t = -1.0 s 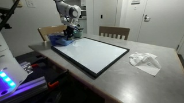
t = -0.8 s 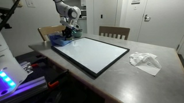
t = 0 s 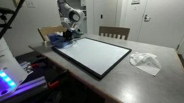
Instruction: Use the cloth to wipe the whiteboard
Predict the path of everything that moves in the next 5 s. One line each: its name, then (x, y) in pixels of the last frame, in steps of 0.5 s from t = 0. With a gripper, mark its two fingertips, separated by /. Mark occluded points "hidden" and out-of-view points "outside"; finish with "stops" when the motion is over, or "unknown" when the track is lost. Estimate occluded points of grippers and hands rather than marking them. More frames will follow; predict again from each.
blue cloth: (61, 43) (62, 43) (62, 44) (62, 45) (65, 46) (68, 47) (68, 47) (71, 48) (75, 50) (77, 52) (79, 52)
gripper: (64, 43)/(64, 42) (66, 42)/(65, 42) (65, 44)/(64, 43) (66, 45)/(65, 44) (69, 45)/(68, 45) (71, 46)/(71, 45) (71, 46)/(71, 46) (75, 47)/(75, 47) (79, 50)/(78, 49) (82, 51)/(82, 50) (82, 51)/(82, 50)

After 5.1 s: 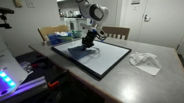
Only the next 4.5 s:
blue cloth: (79, 52) (83, 55) (88, 57) (93, 61) (98, 63) (100, 63) stops
gripper: (83, 51)/(83, 51) (87, 53)/(86, 53) (91, 56)/(91, 55) (97, 59)/(96, 59) (103, 61)/(102, 60) (105, 61)/(104, 60) (105, 61)/(104, 60) (109, 62)/(103, 59) (112, 54)/(103, 51) (109, 45)/(102, 43)

